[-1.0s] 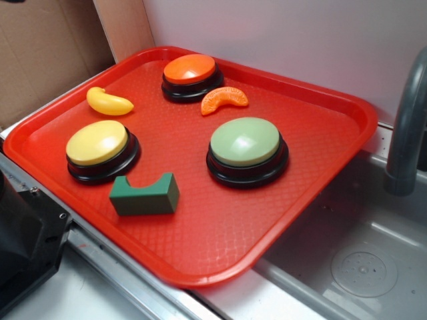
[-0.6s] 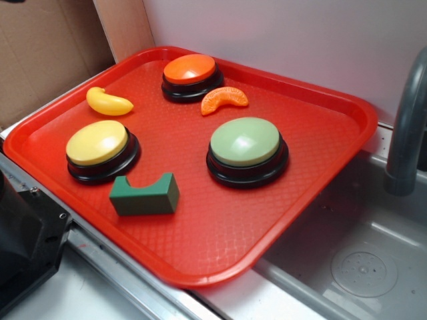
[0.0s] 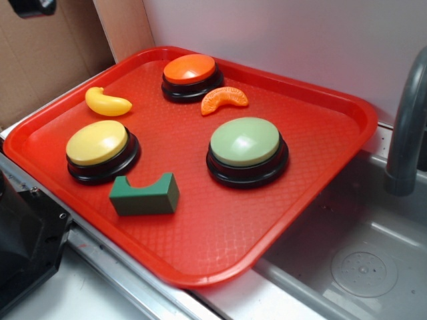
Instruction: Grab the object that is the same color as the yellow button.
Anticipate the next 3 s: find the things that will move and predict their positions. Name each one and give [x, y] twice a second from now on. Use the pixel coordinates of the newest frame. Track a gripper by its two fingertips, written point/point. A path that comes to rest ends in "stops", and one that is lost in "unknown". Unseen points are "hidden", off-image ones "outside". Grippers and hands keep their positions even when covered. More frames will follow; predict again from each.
yellow toy banana: [107, 103] [108, 103] [108, 103] [107, 103] [106, 103] [103, 106] [99, 97]
robot's right gripper: [3, 22]/[52, 18] [66, 57]/[114, 52] [91, 77]/[137, 73] [80, 91]/[124, 83] [86, 98]/[127, 89] [92, 107]/[123, 100] [96, 102]/[120, 105]

